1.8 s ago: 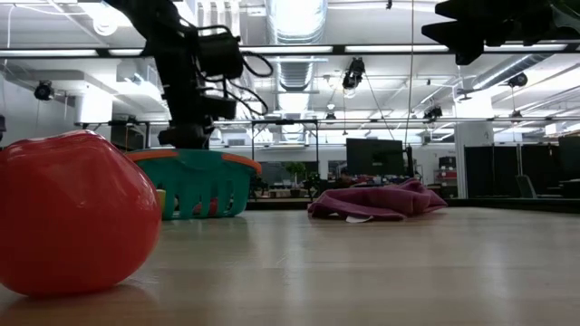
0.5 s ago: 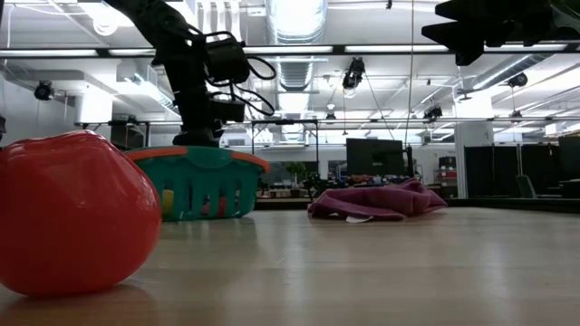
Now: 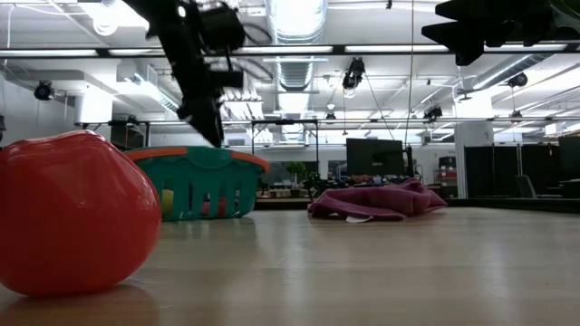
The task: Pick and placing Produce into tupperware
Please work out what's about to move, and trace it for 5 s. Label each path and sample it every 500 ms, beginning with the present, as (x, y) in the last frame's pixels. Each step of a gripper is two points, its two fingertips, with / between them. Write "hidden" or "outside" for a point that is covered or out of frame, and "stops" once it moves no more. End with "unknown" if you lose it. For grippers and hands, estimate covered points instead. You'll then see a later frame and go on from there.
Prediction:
robot's left gripper: (223, 136)/(221, 142) (235, 33)/(241, 33) (244, 4)/outside outside outside outside outside outside outside outside outside

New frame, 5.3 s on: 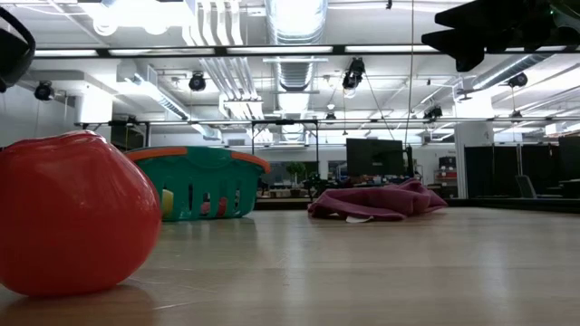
robot's left gripper: outside outside outside outside outside outside outside (147, 57)/(132, 10) outside outside outside

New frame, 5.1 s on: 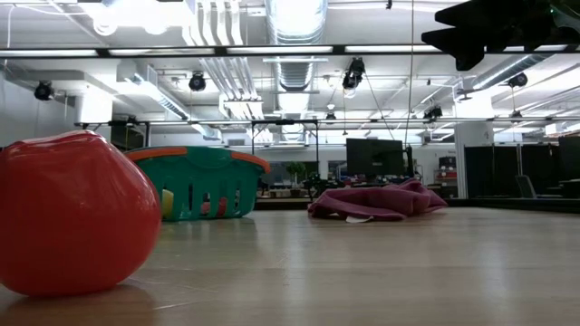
toy peach: hidden hidden hidden hidden hidden hidden (154, 53) (151, 96) (165, 134) (175, 164) (192, 177)
robot's left gripper: outside outside outside outside outside (197, 8)/outside (157, 61)/(169, 49) (155, 97)/(170, 90) (169, 139)/(186, 135) (183, 155)/(201, 155) (200, 169)/(218, 171)

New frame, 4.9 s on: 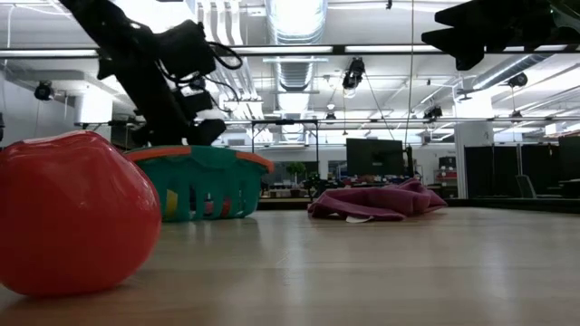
toy peach: (191, 177) (195, 180) (193, 184) (200, 193) (204, 200) stops
robot's left gripper: (198, 166)/(215, 168) (206, 168)/(223, 170) (203, 173)/(219, 175) (205, 174)/(222, 177) (222, 127)/(238, 124) outside outside outside outside outside outside

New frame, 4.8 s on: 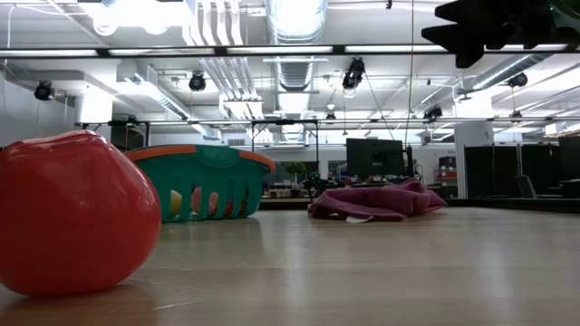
red toy pepper: (75, 214) (75, 214) (75, 214) (75, 214) (75, 214) (75, 214) (75, 214) (75, 214) (77, 214) (60, 218) (55, 216)
robot's left gripper: outside outside outside outside outside (69, 75)/(48, 1) (91, 91)/(104, 26) (86, 133)/(87, 86) (111, 152)/(125, 123) (83, 203)/(77, 200) (83, 232)/(65, 253)

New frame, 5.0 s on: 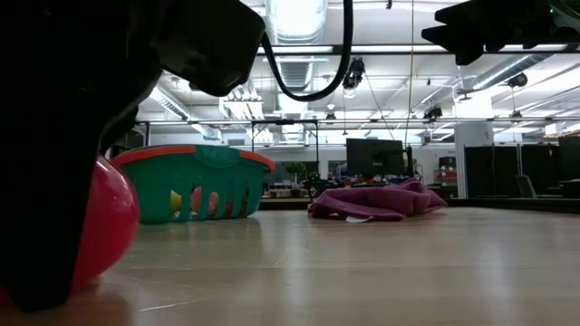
red toy pepper: (55, 216) (56, 216) (102, 144) (174, 109) (246, 74) (216, 110) (192, 141) (190, 170) (201, 195) stops
robot's left gripper: (83, 232)/(65, 253) (75, 231)/(54, 249) (125, 161)/(127, 157) (242, 99)/(255, 98) (242, 86)/(254, 87) (219, 116)/(229, 119) (182, 155)/(187, 161) (188, 165)/(192, 170) (200, 123)/(202, 127) outside outside
robot's right gripper: (433, 17)/(421, 32) (433, 18)/(421, 33) (433, 17)/(421, 32) (433, 17)/(421, 32) (433, 17)/(421, 34) (434, 24)/(421, 40) (434, 25)/(421, 41) (434, 26)/(421, 41) (434, 26)/(421, 41) (434, 20)/(422, 35) (444, 4)/(434, 17)

